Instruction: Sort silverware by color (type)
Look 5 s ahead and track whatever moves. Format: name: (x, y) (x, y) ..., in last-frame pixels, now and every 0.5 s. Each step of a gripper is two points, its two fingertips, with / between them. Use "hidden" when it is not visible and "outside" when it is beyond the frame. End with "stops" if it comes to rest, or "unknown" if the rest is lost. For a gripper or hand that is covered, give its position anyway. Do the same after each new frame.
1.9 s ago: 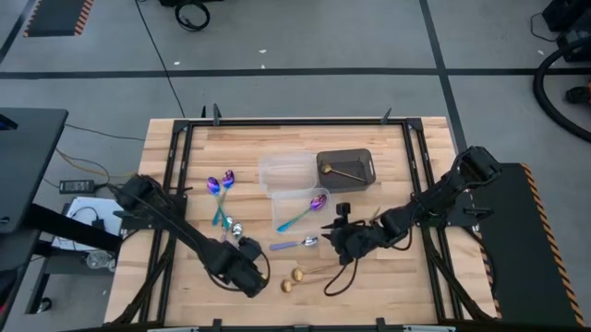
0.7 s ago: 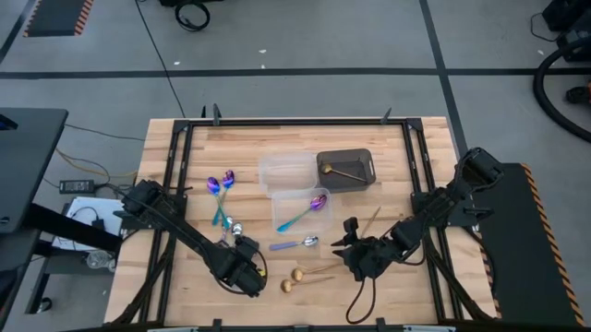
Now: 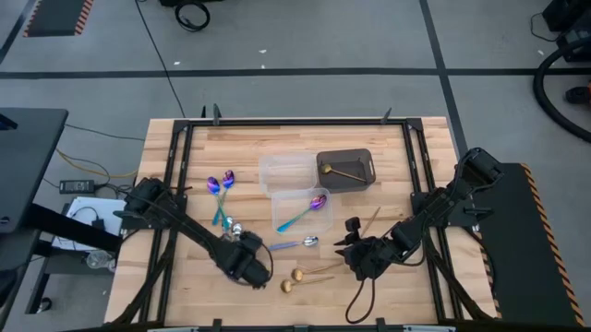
robot's left gripper: (245, 256)/(247, 258) (252, 221)/(254, 223) (275, 179)/(276, 181) (288, 154)/(289, 157) (285, 165)/(286, 167) (281, 171)/(282, 173) (279, 172)/(282, 177) (284, 169)/(287, 175) (290, 202)/(291, 210) (290, 244)/(290, 251) (293, 250)/(293, 256)
robot's right gripper: (336, 251)/(335, 245) (338, 251)/(337, 245) (341, 244)/(340, 238) (337, 232)/(337, 226) (332, 236)/(333, 230) stops

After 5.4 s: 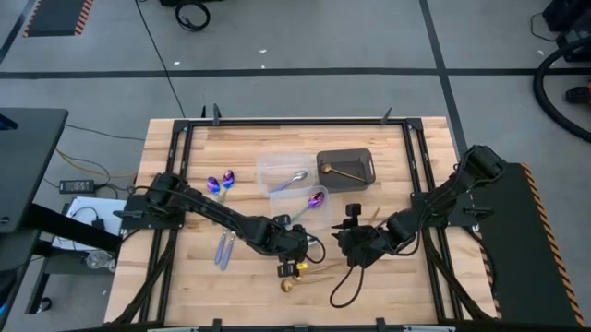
silver spoon with lavender handle: (295, 243) (295, 243) hidden hidden hidden hidden hidden hidden hidden (281, 174) (281, 174)
robot's left gripper: (295, 246)/(296, 252) (295, 247)/(296, 253) (294, 240)/(295, 248) (292, 242)/(293, 250) (291, 245)/(291, 248) (287, 241)/(287, 244) (294, 228)/(295, 231) (294, 188)/(295, 191) (282, 166)/(283, 168) (280, 173)/(281, 175) (281, 174)/(283, 179)
robot's right gripper: (333, 234)/(332, 227) (333, 231)/(333, 226) (333, 233)/(334, 228) (333, 234)/(333, 228) (333, 234)/(333, 229) (335, 233)/(335, 227) (344, 222)/(344, 217) (341, 222)/(341, 217) stops

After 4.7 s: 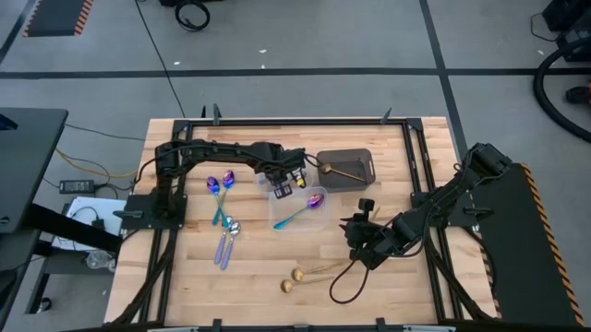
robot's left gripper: (279, 175)/(280, 177) (281, 174)/(284, 180) (279, 168)/(282, 175) (260, 181)/(263, 188) (245, 201)/(249, 207) (238, 224)/(243, 229) (231, 243)/(237, 246) (228, 244)/(235, 248) (227, 244)/(234, 247) (231, 246)/(233, 248) (238, 241)/(241, 242)
robot's right gripper: (341, 225)/(341, 220) (340, 225)/(341, 220) (340, 225)/(341, 220) (340, 226)/(341, 221) (339, 227)/(339, 221) (338, 232)/(338, 227) (340, 242)/(339, 237) (344, 252)/(342, 247) (346, 256)/(344, 251) stops

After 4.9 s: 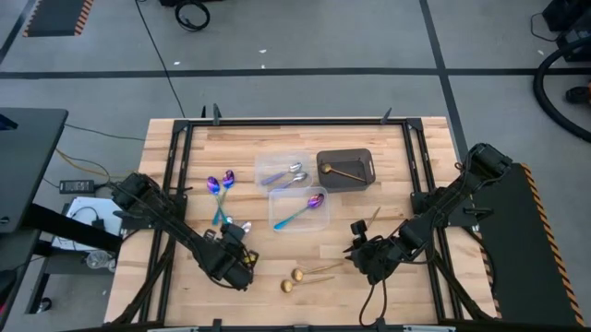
silver spoon with lavender handle: (237, 243) (253, 230) (260, 231) hidden hidden (258, 230) (252, 232) (253, 228) hidden (277, 170) (279, 166)
robot's left gripper: (237, 244)/(239, 245) (249, 224)/(249, 224) (257, 219)/(261, 221) (255, 226)/(262, 228) (260, 224)/(267, 226) (254, 230)/(255, 231) (254, 227)/(254, 227) (256, 225)/(257, 225) (257, 206)/(257, 206) (276, 178)/(276, 178) (281, 157)/(281, 157)

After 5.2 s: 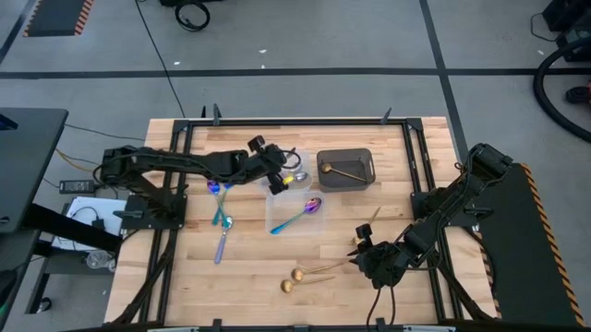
silver spoon with lavender handle: (281, 164) (282, 170) (282, 174) stops
robot's left gripper: (284, 160)/(284, 160) (287, 164)/(287, 164) (286, 172)/(287, 173) (289, 168)/(291, 171) (306, 192)/(307, 196) (306, 208)/(306, 213) stops
robot's right gripper: (350, 261)/(349, 256) (351, 261)/(349, 256) (351, 261)/(349, 256) (351, 260)/(349, 255) (358, 252)/(357, 247) (364, 245)/(362, 239) (369, 236)/(364, 226) (367, 236)/(363, 229) (367, 234)/(366, 232) (365, 227)/(365, 227) (350, 204)/(350, 204)

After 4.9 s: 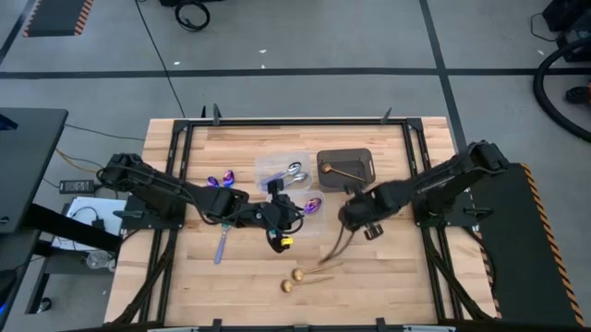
robot's left gripper: (303, 210)/(304, 215) (299, 211)/(300, 217) (298, 213)/(299, 219) (299, 213)/(299, 219) (298, 213)/(299, 218) (290, 216)/(291, 221) (289, 214)/(291, 219) (280, 218)/(283, 223) (279, 226)/(282, 229) (282, 228)/(285, 232) (283, 229)/(285, 233)
robot's right gripper: (354, 211)/(354, 211) (339, 176)/(339, 176) (336, 165)/(336, 165) (339, 168)/(339, 166) (339, 166)/(340, 163) (340, 167)/(341, 162) (340, 206)/(340, 200) (339, 230)/(338, 224) (338, 257)/(337, 251) (333, 270)/(330, 262) (326, 274)/(323, 263)

